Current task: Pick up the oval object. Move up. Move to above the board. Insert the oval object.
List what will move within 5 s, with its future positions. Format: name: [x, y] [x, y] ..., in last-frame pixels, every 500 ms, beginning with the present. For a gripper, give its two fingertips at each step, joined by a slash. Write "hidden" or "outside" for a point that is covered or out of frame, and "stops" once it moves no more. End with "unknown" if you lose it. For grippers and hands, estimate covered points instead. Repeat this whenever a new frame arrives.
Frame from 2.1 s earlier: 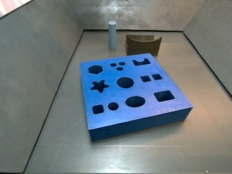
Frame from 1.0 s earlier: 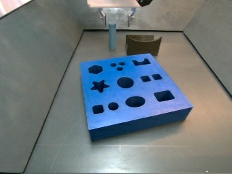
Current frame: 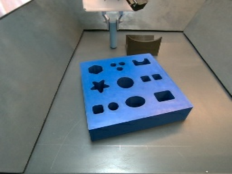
light blue oval peg: [113, 34] [112, 35] [112, 24] [113, 12] [113, 5] hidden hidden hidden hidden [111, 1] [109, 6]
gripper: [119, 30]/[109, 30] [117, 31]/[108, 31] [117, 21]/[108, 21] [118, 3]/[108, 4] outside outside outside outside outside outside outside

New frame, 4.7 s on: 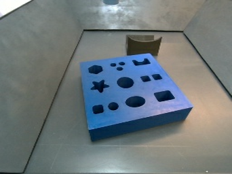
light blue oval peg: [111, 1] [108, 10] [108, 21] [122, 32] [132, 37] [144, 43] [145, 55] [142, 66] [140, 78] [140, 81] [141, 82]
gripper: outside outside [122, 10]/[105, 6] [134, 28]/[118, 22] [148, 31]/[131, 25] [157, 41]/[141, 33] [167, 51]/[150, 43] [166, 71]/[151, 63] [156, 77]/[143, 67] [145, 82]/[135, 72] [151, 82]/[142, 71]

